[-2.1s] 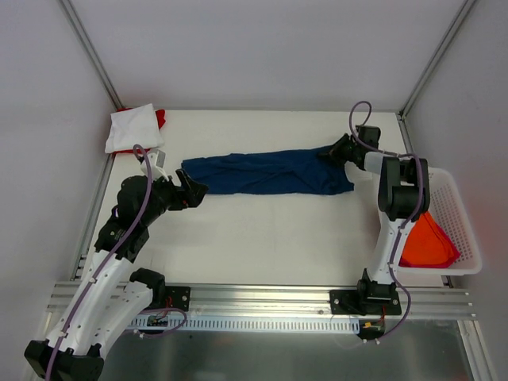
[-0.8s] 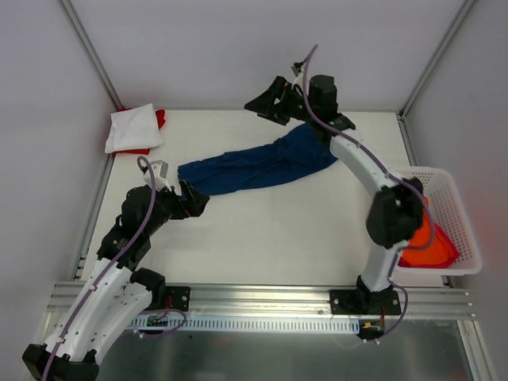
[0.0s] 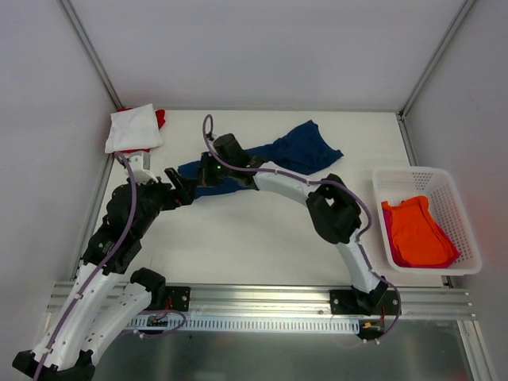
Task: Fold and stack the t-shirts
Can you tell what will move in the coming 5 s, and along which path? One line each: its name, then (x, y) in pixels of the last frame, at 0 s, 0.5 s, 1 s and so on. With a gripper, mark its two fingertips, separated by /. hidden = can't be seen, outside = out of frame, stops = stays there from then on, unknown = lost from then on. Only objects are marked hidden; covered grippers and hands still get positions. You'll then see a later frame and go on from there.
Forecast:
dark blue t-shirt: (266, 162) (266, 162) (265, 163) (259, 175) (253, 207) (257, 220) stops
robot's left gripper: (171, 183)/(196, 180) (172, 200)/(195, 199) (174, 204)/(197, 204) (175, 205)/(198, 204) (176, 204)/(199, 204) (182, 203)/(205, 202) (217, 188)/(224, 188) (280, 146)/(280, 146) (287, 166)/(287, 166) (273, 165)/(273, 165) (261, 151)/(261, 151)
robot's right gripper: (192, 185)/(192, 185) (187, 187)/(187, 187) (201, 178)/(201, 178) (199, 207)/(199, 207) (224, 274)/(224, 274) (248, 281)/(265, 277) (265, 268)/(292, 260) (279, 280)/(306, 273) (288, 277)/(315, 272) (294, 273)/(321, 270) (300, 267)/(327, 267)

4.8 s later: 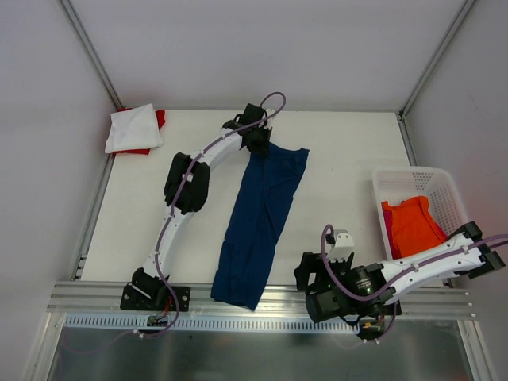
dark blue t-shirt: (257, 220) (257, 220) (256, 218) (252, 215) (250, 213) (248, 202) (245, 189) stops
robot's left gripper: (267, 154)/(268, 154) (249, 146)/(262, 151) (234, 140)/(255, 149) (243, 145)/(243, 145) (237, 143)/(237, 143) (237, 132)/(237, 132) (232, 118)/(233, 118) (211, 117)/(234, 116) (199, 128)/(230, 127) (201, 183)/(227, 187) (201, 235)/(223, 233)
robot's right gripper: (296, 270)/(323, 268) (305, 264)/(331, 264) (308, 262)/(334, 263) (309, 262)/(335, 263) (309, 261)/(335, 263) (311, 262)/(337, 264) (313, 261)/(337, 263) (313, 260)/(337, 263) (324, 229)/(349, 228) (262, 168)/(285, 170) (273, 232)/(293, 236)

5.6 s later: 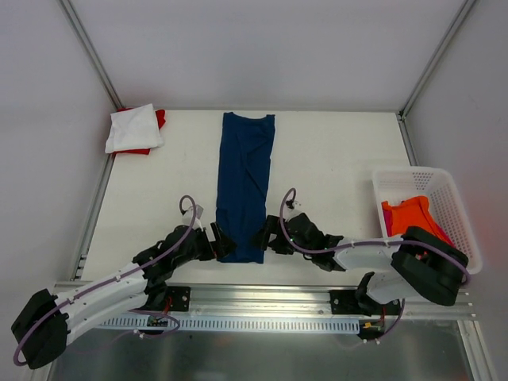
dark blue t-shirt: (244, 186) (244, 186) (244, 186) (244, 186) (244, 186) (244, 186) (244, 186) (246, 182) (246, 173) (246, 170) (247, 168)
robot's left gripper: (216, 247)/(236, 244) (224, 253)/(244, 252) (220, 255)/(240, 252) (220, 255)/(239, 251) (221, 255)/(234, 252) (222, 255)/(228, 254) (224, 255)/(225, 255) (234, 242)/(235, 242) (233, 221)/(234, 222) (229, 207)/(230, 207) (232, 193)/(233, 193)
robot's right gripper: (249, 241)/(268, 244) (237, 241)/(255, 245) (254, 256)/(275, 259) (254, 255)/(262, 256) (254, 256)/(258, 257) (250, 256)/(252, 257) (254, 258)/(254, 258) (264, 243)/(265, 243) (265, 218)/(265, 218) (261, 210)/(262, 210) (263, 195)/(263, 195)

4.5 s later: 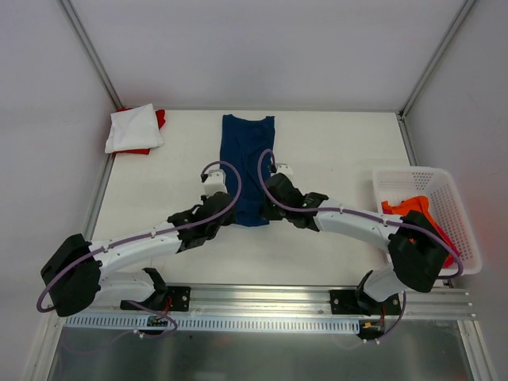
dark blue t-shirt: (246, 170) (247, 168) (247, 166) (247, 165) (247, 164) (247, 164) (247, 164) (247, 164) (247, 164) (247, 162) (245, 156)
robot's left gripper: (229, 206)/(230, 206) (232, 191)/(233, 191) (234, 182)/(234, 182) (218, 178)/(238, 175) (217, 178)/(241, 175) (210, 160)/(237, 157) (195, 163)/(224, 160) (192, 190)/(220, 189) (190, 195)/(218, 193) (188, 196)/(217, 194) (188, 199)/(217, 198)
robot's right gripper: (262, 210)/(262, 210) (263, 193)/(264, 193) (263, 185)/(263, 185) (263, 176)/(263, 176) (252, 173)/(274, 177) (248, 187)/(271, 188) (259, 174)/(268, 174) (249, 170)/(249, 170) (249, 185)/(249, 185) (247, 185)/(247, 185) (244, 170)/(244, 170)

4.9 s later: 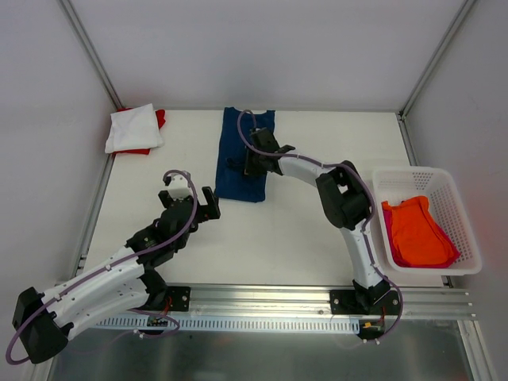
robot's left gripper: (188, 198)/(216, 196) (190, 200)/(218, 199) (188, 196)/(215, 194) (214, 191)/(227, 187) (211, 191)/(222, 188) (194, 193)/(212, 186) (203, 191)/(219, 182) (211, 189)/(224, 180) (211, 188)/(225, 180) (214, 188)/(227, 180) (221, 191)/(222, 190)
robot's right gripper: (244, 174)/(244, 174) (252, 140)/(256, 141) (275, 166)/(299, 169) (265, 198)/(285, 204) (257, 194)/(275, 202) (252, 190)/(269, 198) (252, 190)/(269, 198) (248, 185)/(265, 192) (248, 184)/(263, 191) (252, 187)/(260, 191) (256, 193)/(256, 193)

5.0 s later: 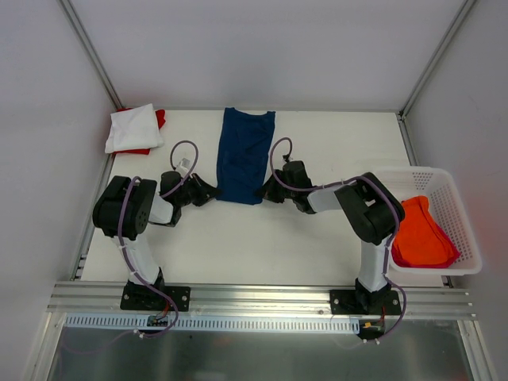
dark blue t-shirt: (245, 156) (250, 171) (253, 184) (255, 187) (255, 184) stops
robot's left gripper: (222, 191)/(222, 191) (232, 203)/(232, 203) (228, 206)/(228, 206) (225, 202)/(226, 201) (231, 178)/(232, 178) (234, 163)/(235, 163) (237, 161)/(237, 161) (229, 165)/(247, 158) (226, 166)/(244, 159) (215, 144)/(217, 144) (202, 164)/(204, 164)
robot's right gripper: (256, 193)/(256, 193) (263, 209)/(264, 209) (280, 214)/(280, 214) (277, 204)/(278, 204) (279, 183)/(280, 183) (281, 171)/(281, 171) (280, 170)/(281, 170) (281, 172)/(286, 175) (274, 167)/(293, 174) (289, 136)/(289, 136) (262, 183)/(262, 183)

